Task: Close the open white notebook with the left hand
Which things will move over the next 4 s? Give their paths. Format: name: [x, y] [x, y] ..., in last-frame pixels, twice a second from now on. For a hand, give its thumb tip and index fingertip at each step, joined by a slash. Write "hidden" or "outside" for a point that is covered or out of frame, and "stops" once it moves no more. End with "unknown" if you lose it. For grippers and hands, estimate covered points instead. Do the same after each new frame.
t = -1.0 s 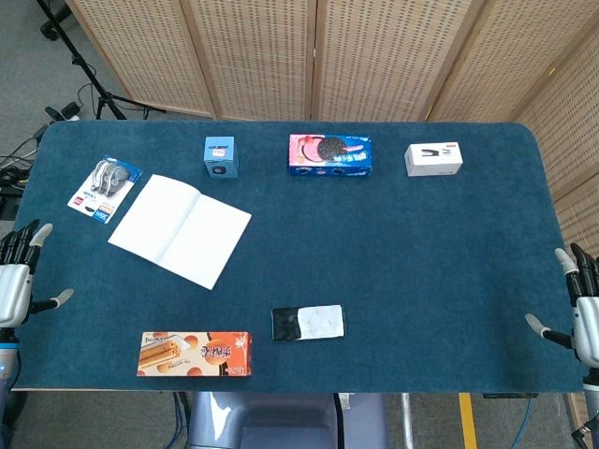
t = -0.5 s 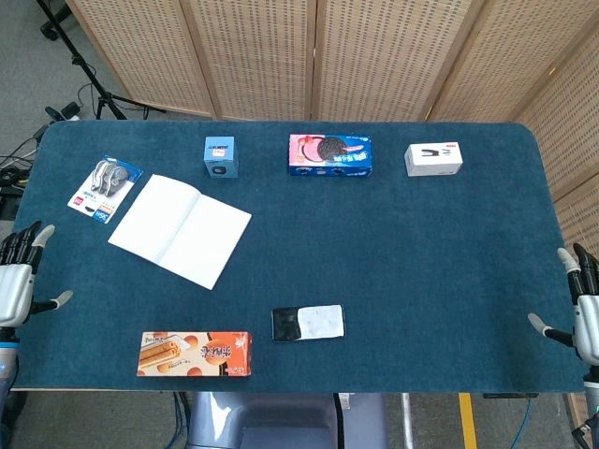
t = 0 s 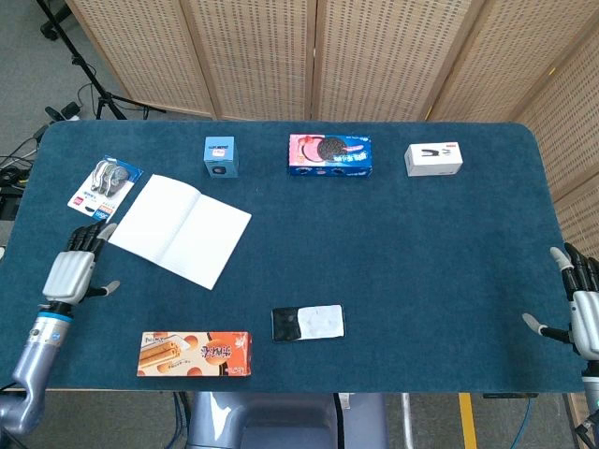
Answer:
white notebook: [180, 230] [180, 230] [180, 230] [180, 230] [183, 227] [183, 221] [203, 220] [224, 230] [227, 234]
left robot hand: [119, 283]/[115, 224] [132, 268]/[131, 219] [136, 263]/[136, 215] [138, 257]/[137, 210] [140, 249]/[141, 207] [138, 239]/[144, 198] [167, 239]/[183, 210] [197, 263]/[219, 246] [200, 273]/[224, 263]

